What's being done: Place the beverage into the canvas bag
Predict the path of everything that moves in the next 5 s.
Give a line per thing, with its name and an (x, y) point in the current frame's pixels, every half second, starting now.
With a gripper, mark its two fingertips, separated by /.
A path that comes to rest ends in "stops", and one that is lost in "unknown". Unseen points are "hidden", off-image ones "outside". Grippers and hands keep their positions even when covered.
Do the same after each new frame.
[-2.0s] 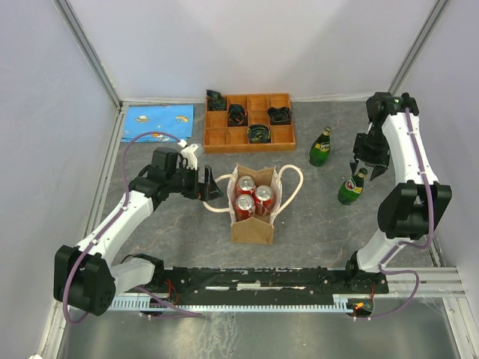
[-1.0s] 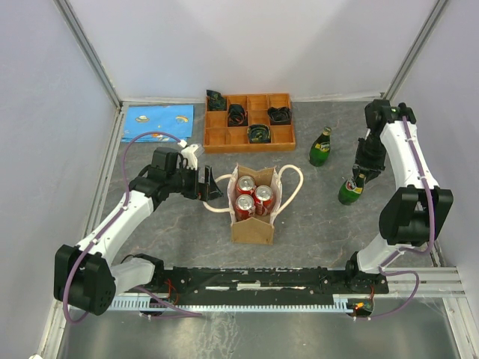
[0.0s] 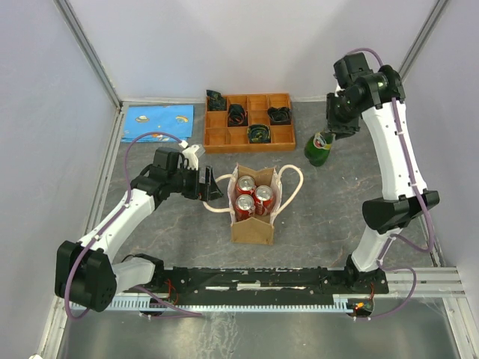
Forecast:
green glass bottle: (319, 147) (289, 146) (271, 155) (254, 186) (259, 195) (265, 199) (271, 204) (273, 208) (265, 212) stops
robot's right gripper: (326, 137)/(334, 137) (296, 131)/(305, 132) (279, 141)/(287, 141) (259, 170)/(267, 169) (262, 182)/(270, 180) (266, 186)/(275, 185) (272, 195)/(280, 193) (275, 205)/(282, 202) (266, 210)/(274, 208) (264, 215)/(272, 211) (265, 218)/(283, 208)

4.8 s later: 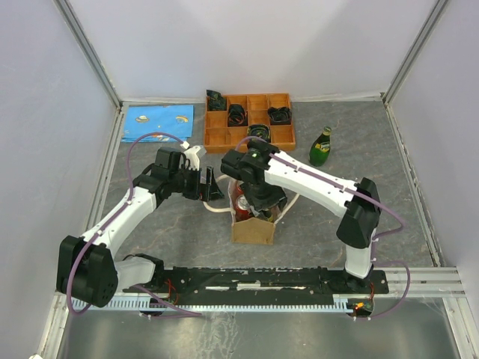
green glass bottle: (320, 149) (320, 149) (320, 149) (320, 149) (320, 149) (320, 149) (320, 154) (310, 151) (290, 147) (265, 164) (250, 190)
robot's right gripper: (266, 218)/(280, 210) (250, 193)/(273, 183) (304, 134)/(332, 133) (308, 127)/(334, 129) (316, 132)/(340, 136) (323, 138)/(334, 140) (323, 142)/(332, 144) (310, 139)/(320, 140) (290, 130)/(300, 129) (261, 146)/(272, 143) (243, 174)/(253, 169)

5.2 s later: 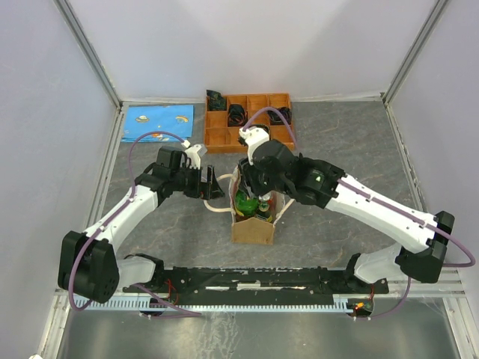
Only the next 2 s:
green glass bottle: (246, 199) (243, 214) (242, 215) hidden (242, 215)
robot's left gripper: (207, 191)/(224, 194) (207, 191)/(224, 194) (207, 191)/(224, 194) (207, 192)/(224, 195) (206, 174)/(224, 179)
robot's right gripper: (241, 184)/(251, 178) (239, 204)/(248, 197) (236, 214)/(244, 207) (233, 218)/(241, 211) (230, 200)/(248, 186)

